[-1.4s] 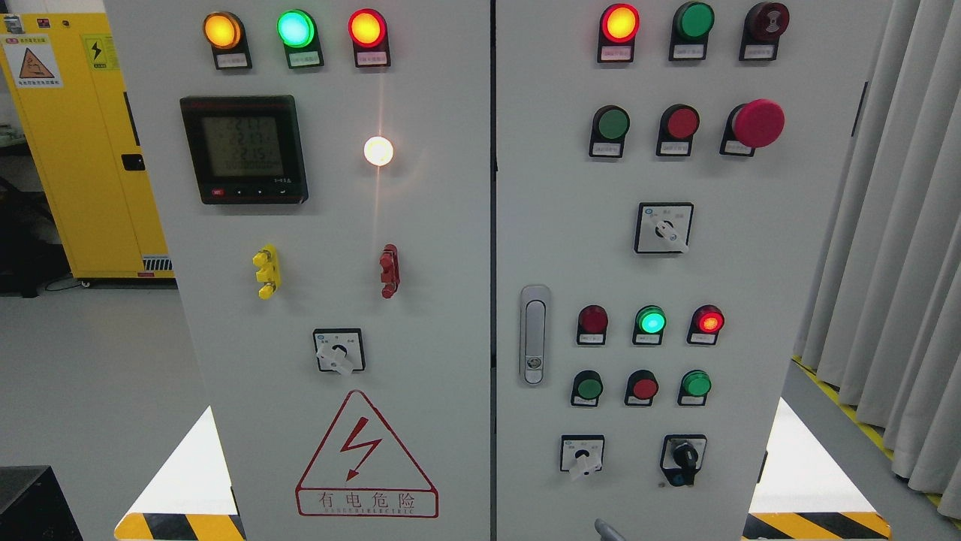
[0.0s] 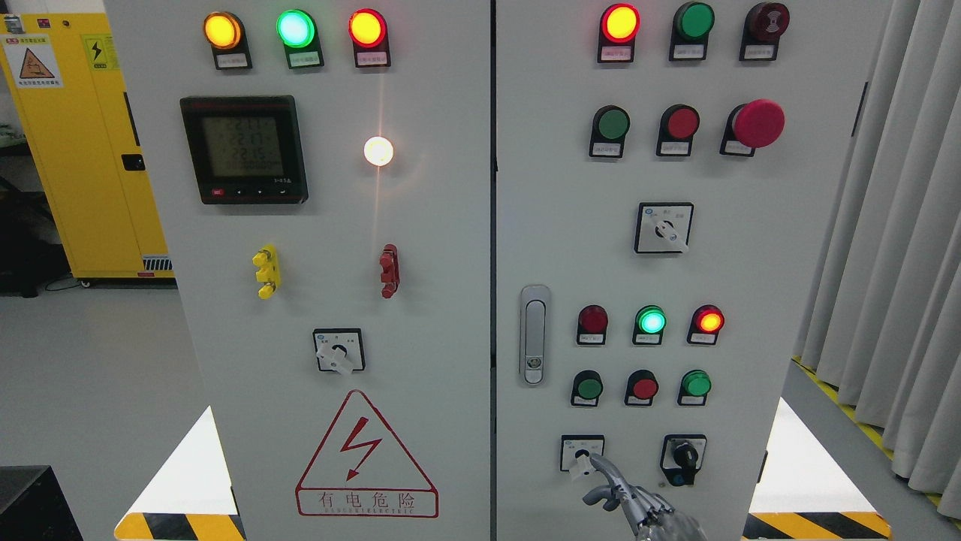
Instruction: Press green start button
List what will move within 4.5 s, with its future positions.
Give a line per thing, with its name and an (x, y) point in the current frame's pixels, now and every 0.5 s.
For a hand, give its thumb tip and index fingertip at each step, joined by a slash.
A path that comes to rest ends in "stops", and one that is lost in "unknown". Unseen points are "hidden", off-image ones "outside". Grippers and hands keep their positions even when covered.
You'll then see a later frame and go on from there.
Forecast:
robot hand: (583, 539)/(590, 455) (589, 510)/(590, 428) (596, 479)/(590, 401) (601, 464)/(592, 390) (601, 462)/(594, 391) (597, 464)/(590, 394) (600, 463)/(593, 392) (590, 476)/(595, 398) (598, 505)/(624, 418) (611, 514)/(640, 427)

